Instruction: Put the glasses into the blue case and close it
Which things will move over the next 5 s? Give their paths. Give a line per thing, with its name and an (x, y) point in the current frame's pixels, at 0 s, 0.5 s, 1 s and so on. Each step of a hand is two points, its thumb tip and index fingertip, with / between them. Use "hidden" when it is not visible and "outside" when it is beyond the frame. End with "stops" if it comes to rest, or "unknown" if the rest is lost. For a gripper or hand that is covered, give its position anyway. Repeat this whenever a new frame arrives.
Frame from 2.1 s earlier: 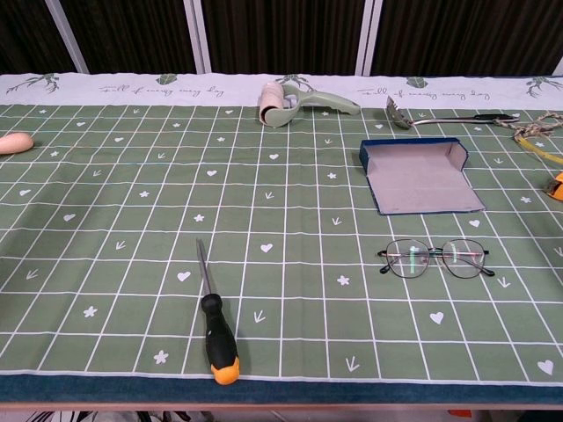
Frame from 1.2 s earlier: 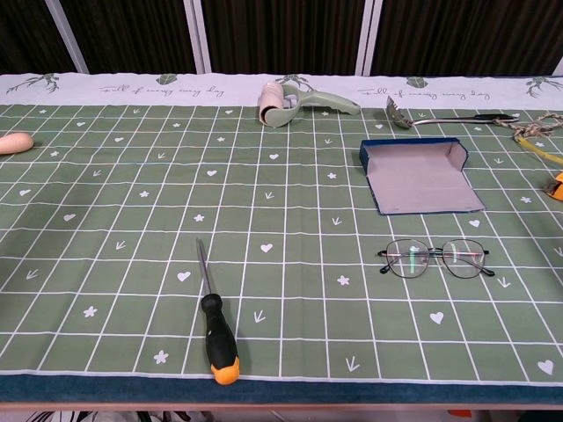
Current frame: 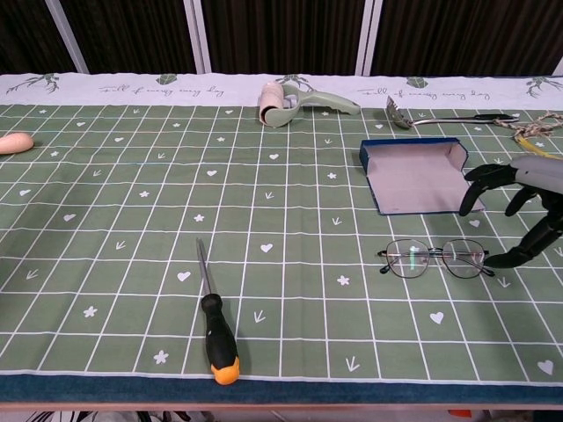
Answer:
round wire-frame glasses: (435, 258) (435, 258) (435, 258) (436, 256) (435, 255) (429, 249) (435, 220) (446, 171) (442, 154) (431, 162) (422, 164)
five-fingered robot hand: (486, 262)/(463, 214) (455, 261)/(443, 223) (437, 255)/(433, 229) (431, 251)/(433, 235) (430, 248)/(433, 239) (425, 242)/(429, 237) (432, 213)/(436, 208) (444, 166)/(447, 161) (441, 149)/(443, 143) (428, 157)/(432, 152) (419, 159)/(421, 154)

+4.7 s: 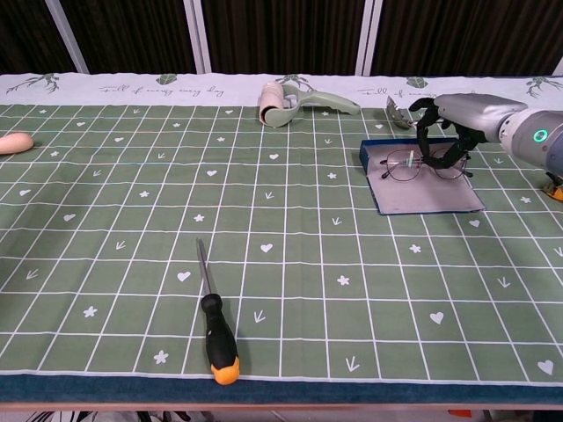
round wire-frame glasses: (426, 164) (419, 163) (418, 165) (418, 165) (418, 165) (417, 165) (416, 164) (412, 160) stops
five-fingered robot hand: (423, 160)/(427, 156) (416, 158)/(418, 153) (422, 162)/(417, 146) (423, 160)/(423, 145) (441, 182)/(408, 142) (443, 193)/(412, 157) (443, 196)/(413, 164) (436, 184)/(409, 157) (435, 183)/(410, 147) (450, 193)/(424, 131) (458, 210)/(432, 137)

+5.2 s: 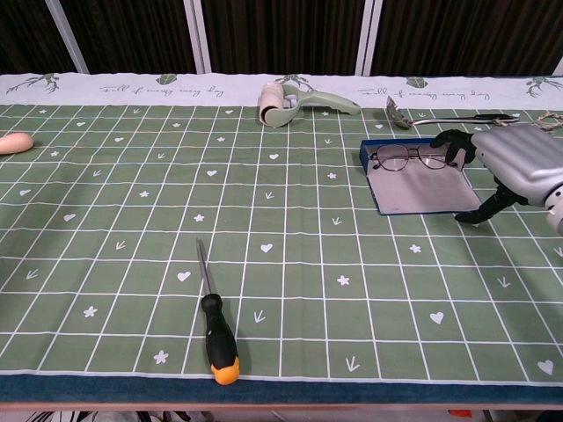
round wire-frame glasses: (413, 157) (413, 157) (413, 157) (413, 157) (413, 156) (409, 151) (405, 147) (403, 145) (403, 145) (400, 142) (393, 157)
blue glasses case: (420, 175) (420, 175) (420, 175) (420, 175) (419, 174) (414, 166) (407, 156) (404, 151) (403, 151) (400, 148) (395, 158)
five-fingered robot hand: (456, 218)/(432, 146) (452, 220)/(430, 150) (449, 217)/(428, 151) (447, 215)/(428, 155) (446, 214)/(430, 159) (446, 198)/(432, 164) (438, 182)/(426, 152) (429, 169)/(419, 144) (422, 166)/(421, 153) (418, 165)/(421, 158) (411, 170)/(414, 161)

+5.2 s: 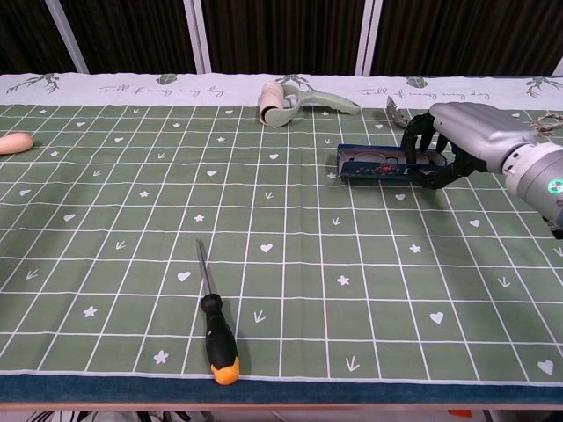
round wire-frame glasses: (391, 163) (385, 177) hidden hidden hidden hidden hidden hidden hidden hidden hidden
blue glasses case: (392, 163) (389, 180) (382, 177) (373, 169) (365, 163) (361, 158) (355, 155) (347, 157) stops
five-fingered robot hand: (408, 172)/(411, 162) (409, 187)/(405, 171) (397, 178)/(392, 162) (386, 162)/(384, 148) (378, 154)/(377, 140) (372, 146)/(371, 134) (365, 142)/(364, 129) (355, 147)/(346, 112) (358, 161)/(335, 96) (401, 163)/(373, 95) (448, 155)/(420, 74)

